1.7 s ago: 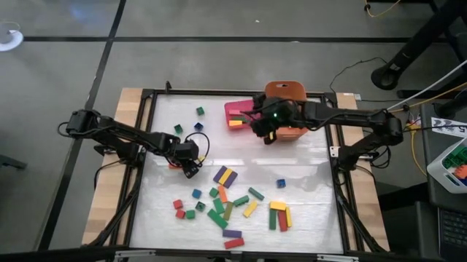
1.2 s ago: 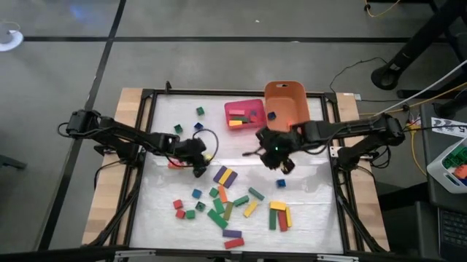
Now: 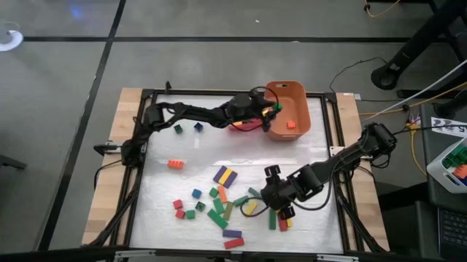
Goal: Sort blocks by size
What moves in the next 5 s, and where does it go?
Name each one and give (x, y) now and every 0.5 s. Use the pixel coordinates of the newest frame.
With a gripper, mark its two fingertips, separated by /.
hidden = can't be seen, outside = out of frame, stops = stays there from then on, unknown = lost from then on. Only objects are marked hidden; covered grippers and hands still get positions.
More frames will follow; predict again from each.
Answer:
small green brick: (277, 107) (276, 125) stops
long green block: (256, 194) (256, 194) (256, 194) hidden hidden hidden hidden hidden hidden hidden (236, 111)
robot's left gripper: (278, 105)/(281, 110) (269, 104)/(272, 111) (237, 112)/(238, 121) (207, 138)/(208, 146) (200, 157)/(199, 166) (192, 175)/(190, 184) (182, 176)/(182, 183) (180, 175)/(180, 182) (173, 168)/(172, 176) (176, 161)/(176, 169) (177, 159)/(178, 166)
robot's right gripper: (268, 201)/(265, 189) (265, 198)/(264, 187) (257, 201)/(258, 189) (254, 202)/(256, 191) (254, 198)/(256, 187) (256, 191)/(256, 189) (238, 166)/(238, 163) (235, 116)/(236, 112) (234, 118)/(235, 114) (226, 143)/(225, 138) (227, 168)/(224, 165)

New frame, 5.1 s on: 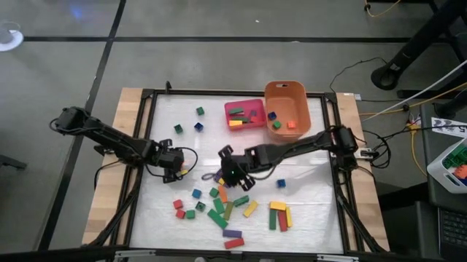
long orange studded brick: hidden (195, 159) (216, 137) (225, 117) hidden (249, 113) stops
robot's left gripper: (177, 159)/(178, 166) (198, 163)/(198, 167) (219, 133)/(220, 137) (236, 111)/(239, 116) (237, 106)/(242, 112) (226, 112)/(230, 120) (206, 136)/(208, 144) (205, 149)/(205, 158) stops
robot's right gripper: (227, 173)/(225, 169) (230, 186)/(227, 183) (237, 199)/(231, 191) (245, 210)/(239, 202) (245, 212)/(239, 204) (245, 203)/(240, 195) (245, 199)/(241, 190) (244, 198)/(238, 191) (244, 197)/(236, 193) stops

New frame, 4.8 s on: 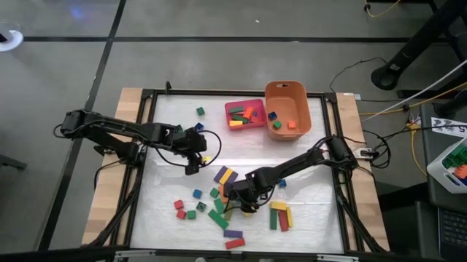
blue cube: (196, 194) (196, 194) (196, 194) (196, 194) (196, 194) hidden hidden hidden hidden (250, 141) (272, 112)
robot's left gripper: (205, 150)/(206, 160) (196, 157)/(196, 166) (188, 166)/(189, 175) (192, 179)/(192, 188) (193, 184)/(193, 195) (200, 187)/(198, 197) (200, 188)/(198, 197) (203, 190)/(202, 195) (220, 179)/(220, 184) (254, 138)/(255, 143) (274, 108)/(276, 113)
robot's right gripper: (243, 196)/(234, 196) (238, 191)/(232, 189) (234, 148)/(228, 145) (241, 118)/(237, 113) (239, 113)/(233, 104) (246, 119)/(239, 109) (248, 121)/(240, 110) (260, 120)/(253, 107) (278, 132)/(271, 119) (290, 155)/(285, 143) (281, 184)/(275, 171)

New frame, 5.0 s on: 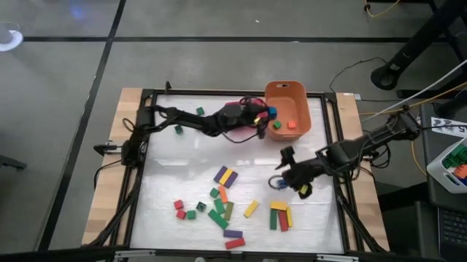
small green brick: (277, 125) (289, 116) (289, 116) (289, 116) (289, 116) (289, 116) (289, 116) hidden hidden hidden hidden
blue cube: (272, 112) (282, 132) (282, 132) (282, 132) (282, 132) (282, 132) (282, 132) hidden hidden (282, 132) (282, 132)
small blue studded brick: (281, 183) (281, 183) (281, 183) hidden hidden hidden (271, 158) hidden hidden hidden hidden
robot's left gripper: (274, 108)/(276, 113) (277, 111)/(280, 117) (259, 125)/(261, 132) (254, 142)/(254, 150) (250, 150)/(250, 158) (232, 158)/(233, 167) (204, 172)/(206, 180) (200, 176)/(202, 183) (195, 143)/(200, 149) (198, 121)/(203, 126) (197, 123)/(202, 127)
robot's right gripper: (281, 184)/(275, 171) (283, 200)/(275, 188) (287, 194)/(281, 182) (283, 191)/(279, 179) (284, 189)/(281, 177) (280, 184)/(279, 178) (271, 160)/(270, 154) (276, 119)/(276, 112) (284, 116)/(284, 106) stops

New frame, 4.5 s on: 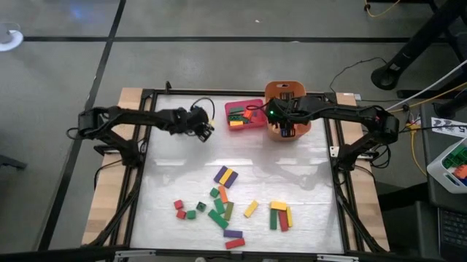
small dark blue brick: hidden hidden hidden hidden (240, 131) (266, 123) (280, 111) (277, 125) (276, 131) stops
robot's left gripper: (198, 121)/(203, 126) (197, 123)/(202, 127) (199, 126)/(204, 131) (207, 129)/(210, 132) (243, 131)/(244, 134) (269, 121)/(270, 125) (281, 108)/(282, 113) (277, 108)/(281, 115) (255, 119)/(258, 128) (240, 134)/(240, 143) (225, 157)/(225, 167)
robot's right gripper: (282, 119)/(282, 108) (282, 119)/(282, 109) (282, 120)/(282, 109) (286, 123)/(285, 113) (279, 152)/(277, 141) (284, 180)/(282, 168) (283, 202)/(281, 189) (282, 206)/(280, 193) (277, 214)/(275, 201) stops

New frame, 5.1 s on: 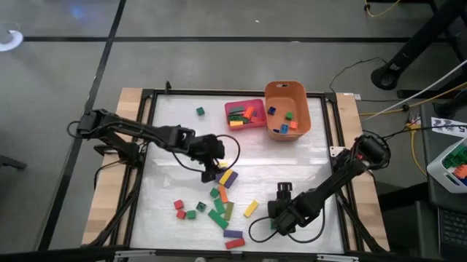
long yellow block: hidden hidden (267, 190) hidden hidden hidden hidden (240, 120) stops
robot's left gripper: (223, 159)/(223, 169) (220, 172)/(220, 182) (215, 186)/(214, 197) (213, 184)/(213, 194) (210, 169)/(214, 177) (217, 168)/(221, 177) (216, 169)/(220, 177) (217, 164)/(222, 172) stops
robot's right gripper: (277, 212)/(277, 201) (276, 205)/(276, 198) (262, 180)/(261, 173) (244, 131)/(243, 125) (242, 118)/(241, 109) (243, 121)/(242, 111) (247, 125)/(245, 115) (247, 144)/(243, 135) (247, 165)/(241, 156) (248, 177)/(241, 169) (248, 177)/(241, 169)

